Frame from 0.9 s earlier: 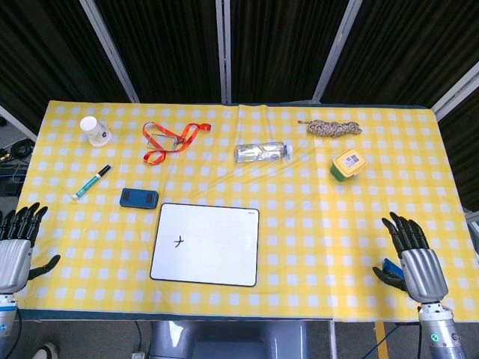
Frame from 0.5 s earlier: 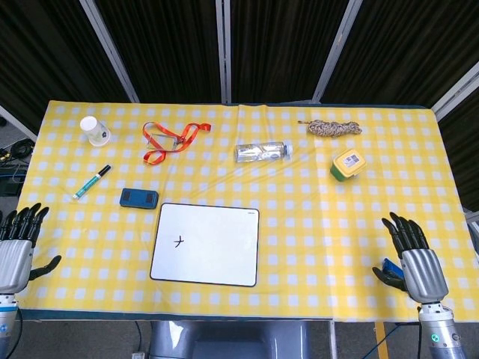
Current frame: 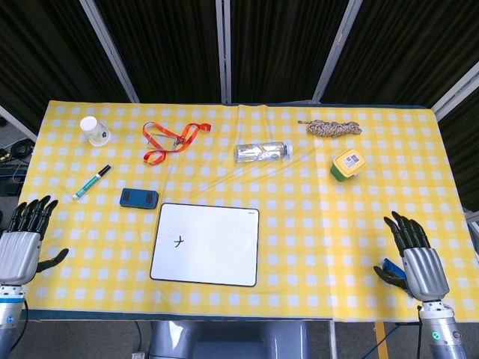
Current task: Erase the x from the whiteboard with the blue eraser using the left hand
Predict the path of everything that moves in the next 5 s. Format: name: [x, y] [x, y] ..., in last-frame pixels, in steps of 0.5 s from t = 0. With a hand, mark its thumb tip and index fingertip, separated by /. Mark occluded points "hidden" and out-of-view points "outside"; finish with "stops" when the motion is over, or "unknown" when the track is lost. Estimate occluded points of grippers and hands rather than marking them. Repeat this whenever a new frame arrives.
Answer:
blue eraser: [139, 198] [139, 198] [139, 198] [139, 198] [140, 198] [147, 199] [181, 211] [198, 232] [192, 244] [186, 246] [186, 242]
left robot hand: [67, 250]/[57, 200] [100, 227]/[104, 185] [127, 214]/[139, 180] [139, 212]/[151, 182] [143, 212]/[154, 185] [154, 211]/[162, 187] [186, 224]/[196, 201] [201, 244]/[213, 223] [196, 256]/[208, 236] [190, 257]/[202, 238] [190, 254]/[202, 234]
right robot hand: [375, 267]/[385, 217] [380, 263]/[393, 214] [384, 260]/[400, 210] [386, 259]/[404, 209] [387, 258]/[405, 209] [389, 257]/[407, 208] [390, 257]/[408, 207] [390, 257]/[409, 207] [387, 258]/[407, 209] [385, 259]/[402, 210] [385, 259]/[402, 210]

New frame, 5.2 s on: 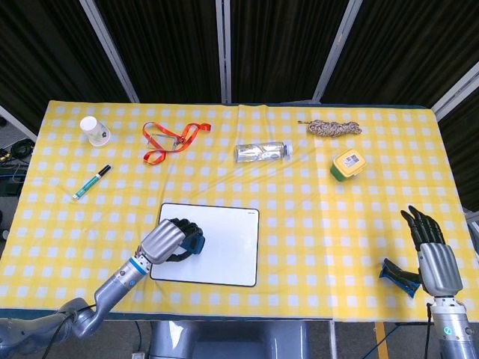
blue eraser: [186, 241] [190, 236] [197, 245] [192, 244] [194, 247] [196, 249] [183, 237] [202, 242] [182, 227] [146, 208] [130, 215]
left robot hand: [190, 252]/[202, 233] [194, 247]/[206, 228] [202, 256]/[213, 237] [197, 255]/[208, 236] [198, 258]/[210, 239] [200, 261]/[211, 241] [187, 248]/[198, 228] [206, 254]/[217, 235] [187, 238]/[197, 219] [152, 219]/[160, 199] [133, 229]/[142, 202]
right robot hand: [385, 259]/[401, 211] [385, 259]/[401, 210] [385, 259]/[402, 210] [384, 259]/[401, 210] [384, 260]/[400, 211] [383, 260]/[400, 211] [380, 262]/[396, 212] [382, 261]/[398, 211] [381, 262]/[397, 212] [378, 264]/[393, 214] [376, 265]/[389, 216]

